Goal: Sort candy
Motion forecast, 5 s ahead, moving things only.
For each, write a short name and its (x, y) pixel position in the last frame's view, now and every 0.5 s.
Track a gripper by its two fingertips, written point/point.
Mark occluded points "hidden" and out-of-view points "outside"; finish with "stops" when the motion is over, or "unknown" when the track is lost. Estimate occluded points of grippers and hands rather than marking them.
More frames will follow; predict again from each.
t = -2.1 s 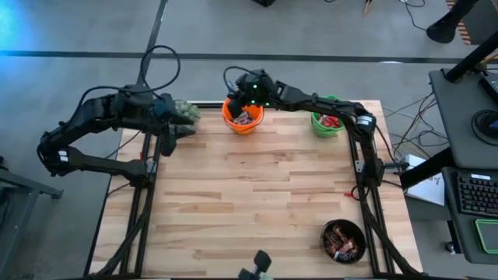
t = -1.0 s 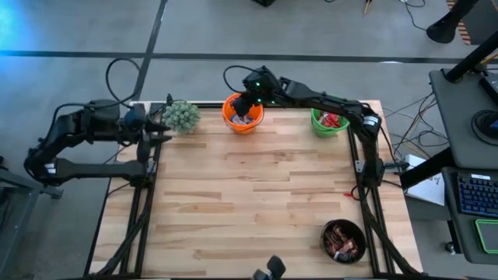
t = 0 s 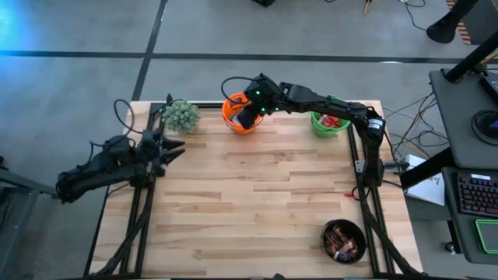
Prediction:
robot's left gripper: (185, 143)/(185, 149) (195, 150)/(196, 156) (197, 152)/(197, 158) (198, 153)/(198, 160) (199, 158)/(199, 164) stops
robot's right gripper: (242, 111)/(246, 108) (251, 106)/(255, 102) (282, 106)/(287, 102) (337, 94)/(339, 91) (365, 109)/(366, 105) (343, 129)/(344, 124) (323, 144)/(324, 139) (315, 150)/(315, 146) stops

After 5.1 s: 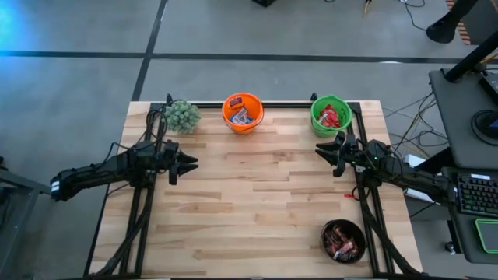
robot's left gripper: (198, 161)/(199, 166) (198, 161)/(199, 166) (185, 191)/(179, 196) (148, 205)/(138, 208) (113, 203)/(101, 207) (55, 206)/(43, 213) (42, 210)/(34, 217) (129, 189)/(123, 197) (180, 148)/(179, 157) (192, 151)/(191, 159) (195, 145)/(196, 152)

